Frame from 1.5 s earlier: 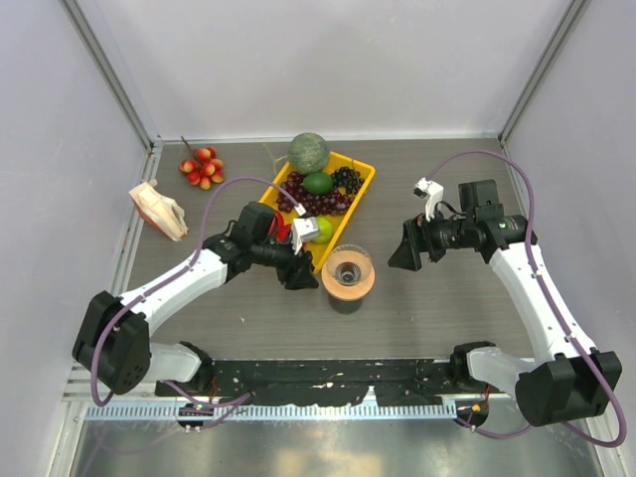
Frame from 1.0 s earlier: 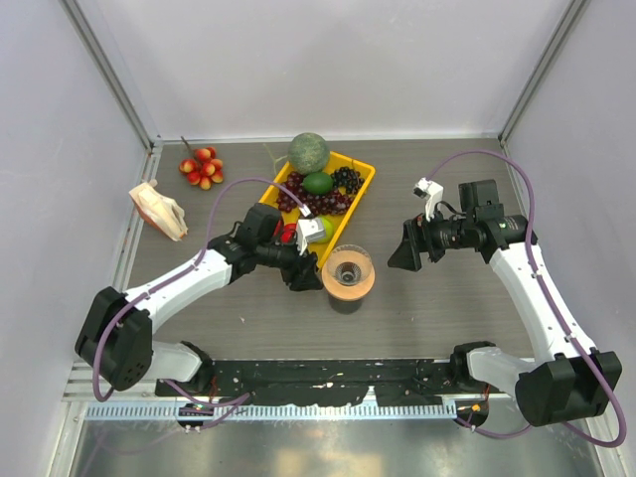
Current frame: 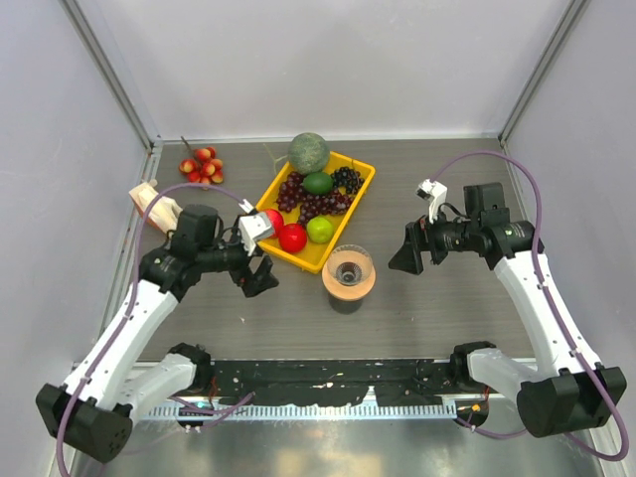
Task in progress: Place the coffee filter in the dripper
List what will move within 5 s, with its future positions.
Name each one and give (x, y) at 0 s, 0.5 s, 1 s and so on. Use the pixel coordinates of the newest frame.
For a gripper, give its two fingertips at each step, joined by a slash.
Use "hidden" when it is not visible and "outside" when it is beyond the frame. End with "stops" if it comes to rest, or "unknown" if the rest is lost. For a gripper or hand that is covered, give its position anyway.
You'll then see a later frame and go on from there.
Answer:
robot's left gripper: (262, 253)/(278, 281) (202, 223)/(224, 239) (165, 197)/(172, 220) (170, 204)/(169, 220) (167, 195)/(165, 215) (167, 195)/(164, 215) (168, 193)/(166, 211) (170, 196)/(168, 212) (169, 204)/(168, 207) (169, 208)/(168, 209) (166, 200)/(166, 201)

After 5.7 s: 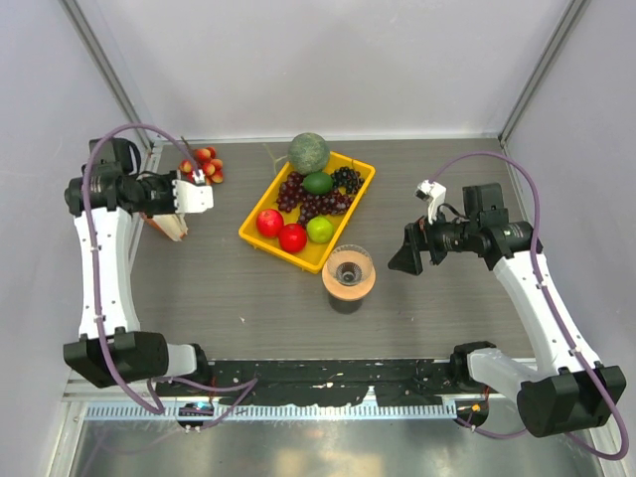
white paper coffee filter: (165, 203) (258, 205) (284, 187) (297, 193) (306, 211) (320, 256) (322, 286) (318, 284) (321, 272) (319, 243) (326, 263)
robot's left gripper: (183, 195)/(183, 196) (232, 207)/(232, 207) (248, 193)/(248, 193) (260, 198)/(260, 199) (267, 208)/(266, 209) (257, 224)/(266, 261) (297, 265)/(298, 293) (308, 275)/(308, 288) (310, 275)/(310, 276) (308, 253)/(308, 253) (292, 254)/(294, 273)
robot's right gripper: (390, 264)/(408, 247) (385, 235)/(404, 216) (353, 232)/(359, 214) (329, 218)/(328, 202) (314, 213)/(311, 208) (330, 254)/(330, 253) (326, 287)/(326, 286) (323, 285)/(323, 284) (330, 277)/(328, 250) (323, 253)/(323, 246) (336, 267)/(336, 266)

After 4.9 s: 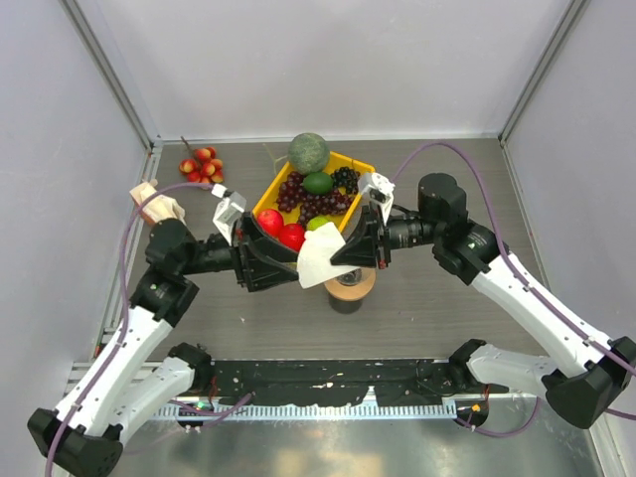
white paper coffee filter: (324, 256) (332, 292) (329, 298) (328, 300) (330, 303) (330, 303) (330, 302) (332, 305) stops
robot's left gripper: (298, 256)/(298, 273) (294, 271)/(292, 288) (305, 280)/(303, 289) (307, 285)/(307, 285) (308, 283)/(306, 291) (309, 286)/(308, 291) (309, 287)/(309, 288) (311, 287)/(311, 287) (310, 289)/(310, 289) (302, 294)/(300, 311) (308, 294)/(306, 305)
robot's right gripper: (331, 260)/(331, 260) (341, 294)/(340, 293) (338, 299)/(338, 298) (337, 301)/(336, 300) (339, 303)/(339, 302) (339, 303)/(339, 302) (339, 304)/(338, 303) (340, 307)/(339, 306) stops

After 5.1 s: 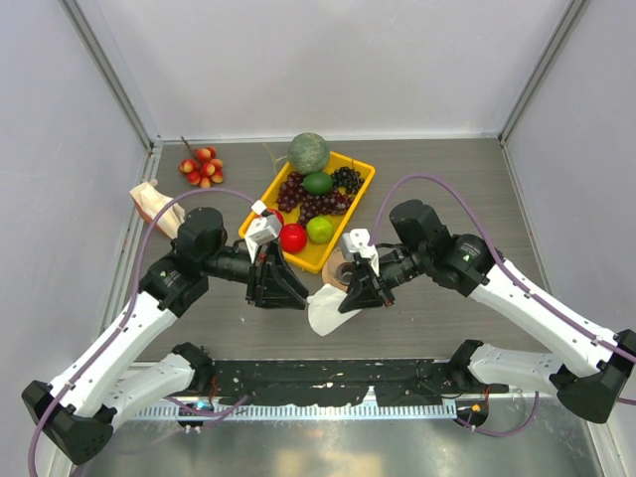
robot's left gripper: (308, 294)/(306, 304) (309, 294)/(308, 299) (312, 296)/(312, 297) (314, 299)/(314, 299) (320, 299)/(320, 299) (311, 287)/(309, 301) (306, 283)/(303, 304) (309, 290)/(306, 305) (312, 289)/(310, 300) (312, 286)/(310, 301) (313, 278)/(312, 297)

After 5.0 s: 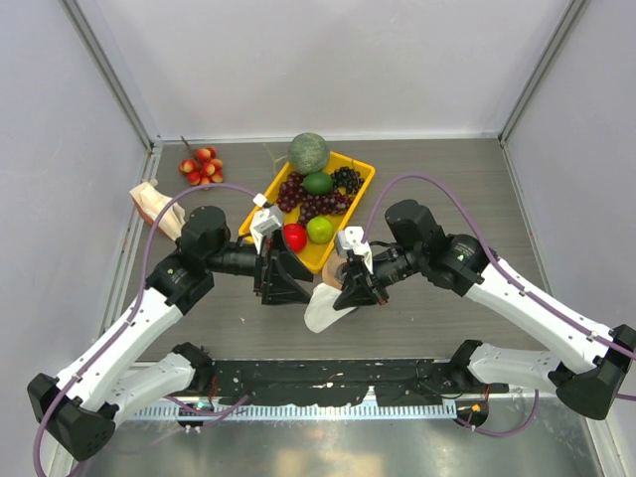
white paper coffee filter: (327, 307) (326, 306) (325, 307) (325, 309) (324, 309) (325, 307) (323, 303) (324, 298) (321, 296) (321, 285) (320, 274)
robot's left gripper: (313, 278)/(312, 298) (310, 274)/(312, 300) (309, 271)/(313, 300) (308, 268)/(312, 299) (311, 274)/(314, 303) (311, 284)/(314, 310) (315, 292)/(315, 300) (315, 293)/(315, 294) (313, 283)/(312, 301) (312, 285)/(313, 296) (312, 278)/(312, 278)
robot's right gripper: (334, 306)/(334, 305) (334, 306)/(334, 305) (332, 306)/(332, 305) (333, 308)/(333, 307) (333, 309)/(333, 309) (332, 306)/(332, 305) (333, 306)/(332, 305) (336, 310)/(332, 295) (332, 301)/(332, 299) (331, 298)/(330, 297) (335, 297)/(332, 281)

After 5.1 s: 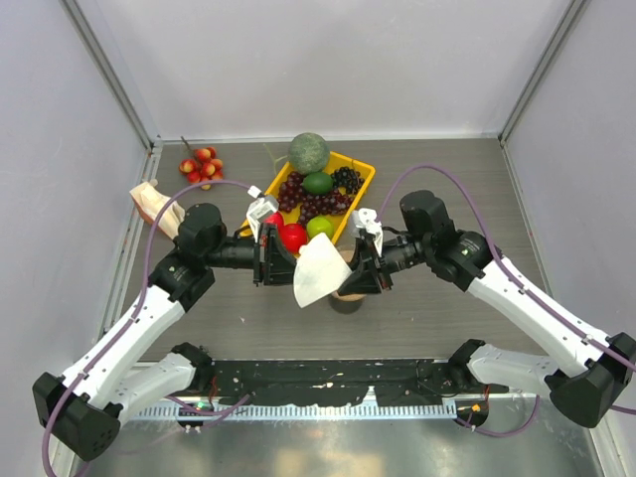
white paper coffee filter: (320, 270) (320, 282) (322, 285) (324, 273) (323, 261) (321, 258) (321, 254) (318, 250) (317, 259) (316, 269) (321, 263)
robot's left gripper: (312, 277)/(312, 277) (313, 291)/(313, 291) (315, 284)/(315, 296) (307, 269)/(313, 280) (311, 259)/(315, 261) (311, 266)/(314, 265) (307, 261)/(308, 256) (308, 255)/(308, 254) (309, 263)/(309, 263) (308, 262)/(309, 263) (308, 265)/(312, 270)
robot's right gripper: (338, 292)/(337, 286) (340, 292)/(336, 273) (332, 284)/(332, 283) (333, 273)/(333, 272) (331, 262)/(331, 260) (331, 257)/(331, 256) (332, 253)/(332, 251) (329, 253)/(330, 246) (335, 268)/(335, 251) (331, 269)/(331, 268) (334, 259)/(334, 258)

